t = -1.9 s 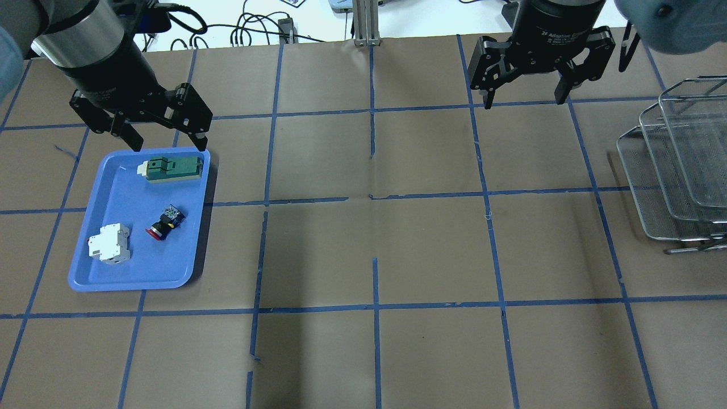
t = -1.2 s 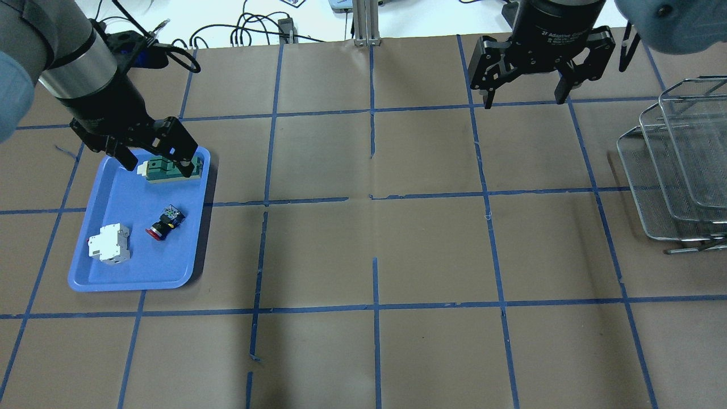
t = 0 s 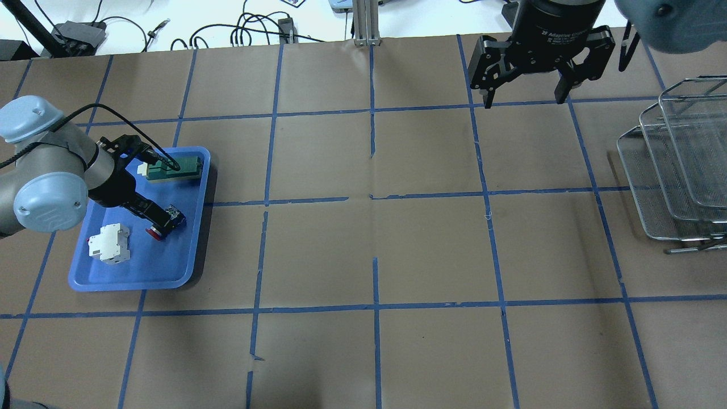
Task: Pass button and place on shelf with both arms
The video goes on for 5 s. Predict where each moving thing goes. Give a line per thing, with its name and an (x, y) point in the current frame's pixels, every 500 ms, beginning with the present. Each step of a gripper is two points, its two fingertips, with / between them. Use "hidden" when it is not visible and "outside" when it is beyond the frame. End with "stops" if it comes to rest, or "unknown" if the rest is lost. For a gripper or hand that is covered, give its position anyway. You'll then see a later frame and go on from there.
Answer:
red-capped push button: (165, 223) (165, 223) (164, 219) (168, 206) (212, 184) (291, 158) (351, 131) (378, 105) (389, 93) stops
robot's left gripper: (142, 211)/(169, 228) (147, 219)/(171, 237) (154, 227)/(168, 237) (158, 217)/(167, 222) (198, 193)/(210, 195) (288, 177)/(302, 176) (356, 152)/(367, 142) (389, 123)/(394, 107) (403, 111)/(405, 94) stops
robot's right gripper: (490, 103)/(556, 99) (490, 103)/(556, 99) (490, 103)/(556, 99) (489, 103)/(556, 99) (489, 103)/(556, 99) (495, 100)/(561, 96) (533, 73)/(598, 79) (506, 62)/(563, 86) (441, 45)/(490, 86) (412, 32)/(458, 78) (382, 49)/(432, 90)

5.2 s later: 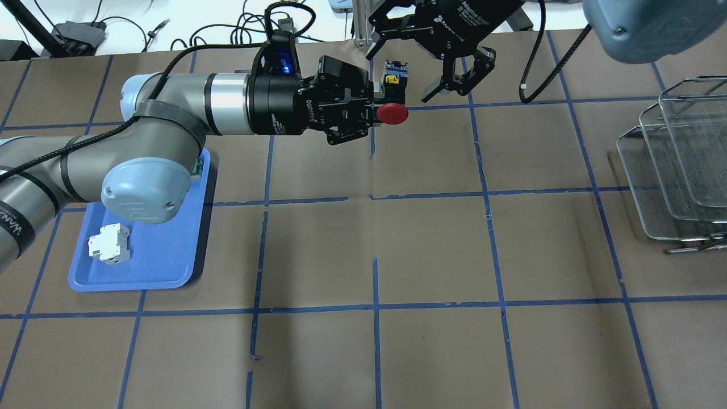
red-capped push button: (393, 93) (393, 93) (394, 93) (409, 90) (498, 81) (592, 78) hidden hidden (725, 140) stops
robot's left gripper: (405, 114)/(408, 98) (405, 114)/(408, 98) (404, 116)/(407, 95) (392, 125)/(396, 78) (318, 129)/(331, 90) (233, 150)/(269, 129) (168, 137)/(222, 133) (146, 138)/(205, 139) (147, 142)/(205, 141) stops
robot's right gripper: (371, 58)/(421, 96) (370, 71)/(408, 97) (377, 81)/(398, 95) (384, 78)/(403, 90) (475, 68)/(496, 75) (664, 75)/(688, 74) (720, 102)/outside outside (724, 131)/outside (692, 100)/outside (574, 99)/(644, 93)

